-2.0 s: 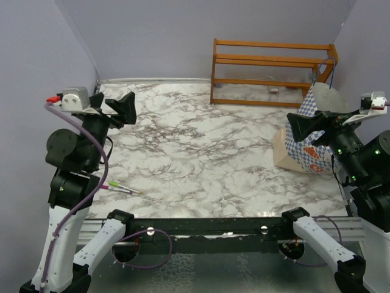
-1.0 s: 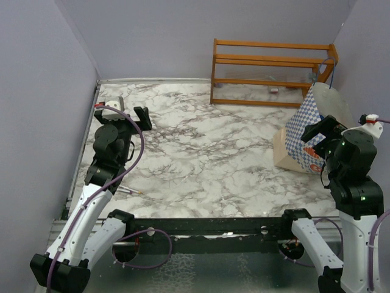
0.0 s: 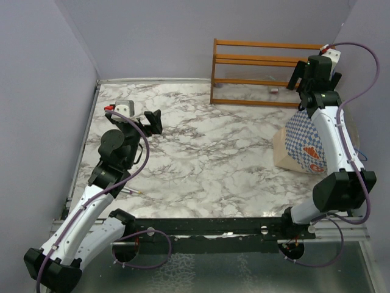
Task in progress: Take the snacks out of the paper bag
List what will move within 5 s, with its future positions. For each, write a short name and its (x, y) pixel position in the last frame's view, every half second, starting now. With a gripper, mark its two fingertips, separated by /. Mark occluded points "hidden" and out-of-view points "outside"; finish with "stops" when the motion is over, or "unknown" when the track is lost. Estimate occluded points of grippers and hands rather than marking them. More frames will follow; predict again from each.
blue checkered paper bag: (316, 134) (316, 134) (316, 134) (316, 134) (314, 138) (303, 148) (296, 150) (286, 152) (278, 153) stops
blue snack bag: hidden hidden hidden hidden (316, 129) hidden hidden hidden (266, 156) stops
left gripper: (129, 108)/(160, 110) (131, 109)/(161, 110) (132, 109)/(163, 110) (133, 109)/(163, 110) (133, 109)/(163, 110) (136, 110)/(166, 111) stops
right gripper: (289, 87)/(330, 89) (301, 74)/(332, 78) (303, 74)/(323, 76) (310, 71)/(314, 71) (303, 87)/(306, 90) (256, 127)/(258, 129) (255, 133)/(258, 140) (272, 130)/(276, 145) (285, 126)/(296, 145) (289, 113)/(333, 118) (307, 106)/(344, 111)

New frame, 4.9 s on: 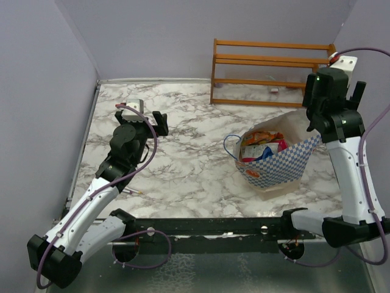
blue checkered paper bag: (278, 153) (278, 153) (278, 153) (278, 146) (273, 145) (267, 150) (264, 155) (268, 154) stops
blue snack bag: (266, 156) (266, 156) (266, 156) (266, 150) (262, 151) (261, 158) (267, 167) stops
pink-red snack bag: (263, 151) (263, 151) (263, 151) (268, 141) (270, 136) (268, 139) (269, 143) stops
orange candy packet: (262, 138) (262, 138) (262, 138) (269, 129) (268, 126) (264, 127) hidden (274, 128) stops
left gripper: (136, 111)/(166, 114) (142, 113)/(171, 116) (144, 113)/(172, 117) (157, 113)/(179, 118) (177, 120)/(191, 125) (195, 133)/(205, 138) (214, 150)/(222, 155) (242, 170)/(248, 177) (257, 171)/(265, 181) (256, 161)/(270, 171) (258, 155)/(274, 164)
right gripper: (304, 105)/(346, 111) (321, 108)/(338, 112) (323, 108)/(327, 111) (318, 88)/(320, 91) (296, 88)/(298, 91) (282, 97)/(284, 100) (286, 97)/(287, 100) (291, 97)/(293, 100) stops

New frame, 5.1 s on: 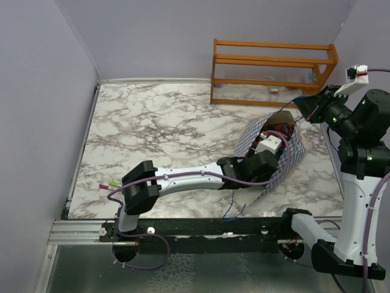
blue checkered paper bag: (270, 154) (270, 156) (271, 165) (270, 167) stops
blue snack bag: (268, 168) (268, 168) (268, 173) (272, 145) (192, 125) (172, 144) (146, 111) (153, 106) (157, 116) stops
pink-red snack bag: (267, 145) (267, 145) (277, 151) (270, 164) stops
orange candy packet: (274, 128) (274, 129) hidden (250, 154) stops
left gripper: (258, 154)/(274, 164) (263, 157)/(271, 163) (261, 161)/(264, 164) (253, 131)/(257, 134) (176, 108)/(181, 110) (164, 133)/(169, 134) (140, 97)/(144, 98) (152, 94)/(156, 95) (134, 98)/(159, 98) (173, 129)/(187, 139) (240, 159)/(251, 181)
right gripper: (293, 100)/(295, 103) (293, 100)/(295, 103) (297, 104)/(299, 107) (299, 105)/(301, 108) (299, 106)/(301, 109) (298, 107)/(300, 110) (295, 106)/(297, 109) (293, 107)/(295, 110) (293, 110)/(295, 114) (284, 117)/(286, 120) (285, 116)/(286, 119)

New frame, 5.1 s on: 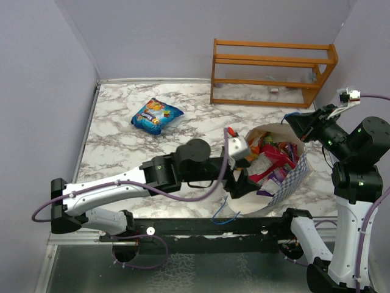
pink-red snack bag: (269, 164) (269, 164) (269, 164) (269, 164) (270, 164) (279, 159) (265, 147) (240, 130) (202, 93) (171, 110) (167, 108)
orange candy packet: (250, 152) (250, 152) (250, 152) (250, 152) (250, 152) hidden hidden (245, 168) stops
left gripper: (250, 164)/(260, 187) (269, 155)/(268, 185) (272, 145)/(268, 169) (272, 149)/(269, 164) (271, 153)/(270, 159) (270, 148)/(269, 153) (255, 130)/(256, 134) (232, 102)/(235, 105) (189, 72)/(193, 74) (164, 84)/(168, 85) (155, 80)/(160, 81)

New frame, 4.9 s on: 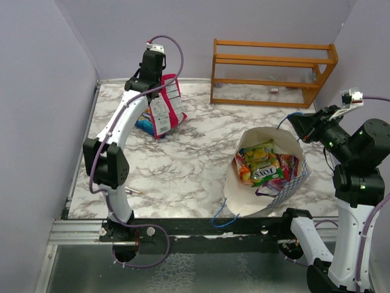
pink-red snack bag: (167, 107) (166, 116) (170, 118) stops
left gripper: (157, 78)/(161, 79) (140, 95)/(151, 96) (139, 85)/(170, 92) (167, 134)/(184, 142) (203, 151)/(214, 159) (253, 178)/(251, 215) (269, 175)/(256, 197) (258, 164)/(246, 187) (255, 166)/(246, 181) (250, 167)/(246, 174) (246, 162)/(244, 166)

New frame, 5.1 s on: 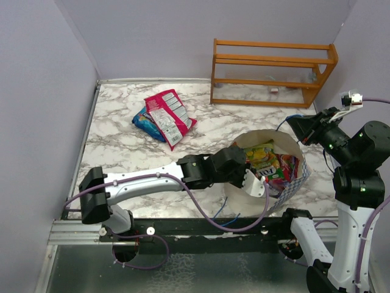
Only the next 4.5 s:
blue checkered paper bag: (266, 172) (266, 172) (266, 172) (266, 172) (266, 172) (266, 172) (265, 172) (264, 173) (262, 177) (262, 184)
orange candy packet: (243, 161) (235, 144) (195, 137) (147, 145) (134, 139) (136, 142) (136, 150) stops
left gripper: (245, 161)/(243, 165) (228, 144)/(227, 149) (185, 140)/(188, 143) (148, 140)/(152, 141) (137, 127)/(142, 128) (137, 127)/(144, 129) (131, 126)/(151, 127) (155, 133)/(169, 140) (176, 134)/(184, 139) (191, 147)/(197, 154)
right gripper: (286, 118)/(288, 121) (286, 119)/(288, 122) (286, 119)/(288, 122) (286, 119)/(288, 122) (286, 119)/(288, 122) (285, 118)/(287, 122) (286, 119)/(288, 122) (284, 120)/(286, 123) (274, 126)/(276, 129) (269, 134)/(270, 137)

